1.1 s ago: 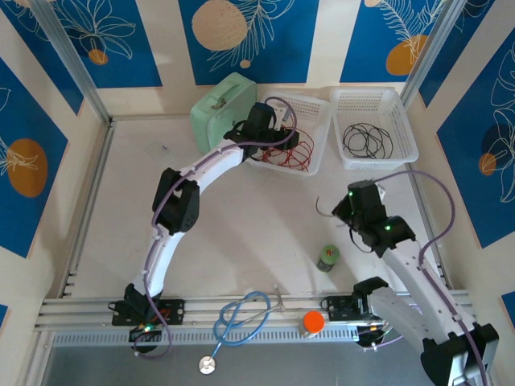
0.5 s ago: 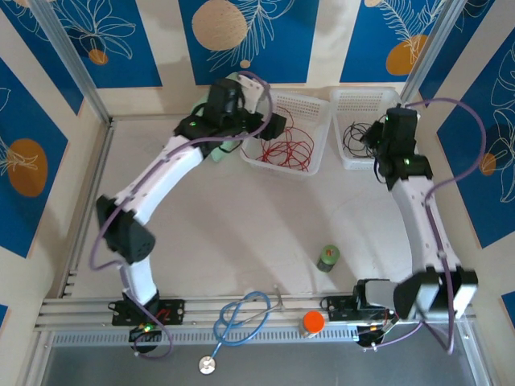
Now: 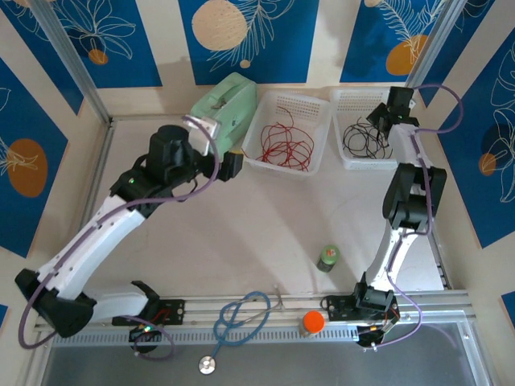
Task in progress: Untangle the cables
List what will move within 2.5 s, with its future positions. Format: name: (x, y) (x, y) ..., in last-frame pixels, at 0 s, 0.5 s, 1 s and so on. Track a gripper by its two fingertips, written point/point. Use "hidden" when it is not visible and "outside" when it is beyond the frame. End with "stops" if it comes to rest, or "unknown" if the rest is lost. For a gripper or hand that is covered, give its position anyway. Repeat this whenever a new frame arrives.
robot's left gripper: (211, 140)/(240, 154) (179, 160)/(212, 168) (139, 164)/(173, 161) (139, 200)/(161, 197) (152, 191)/(170, 190) (151, 183)/(179, 183)
robot's right gripper: (381, 120)/(381, 120) (365, 127)/(373, 135) (370, 136)/(385, 145) (349, 181)/(366, 184) (331, 186)/(347, 186) (324, 181)/(349, 180)

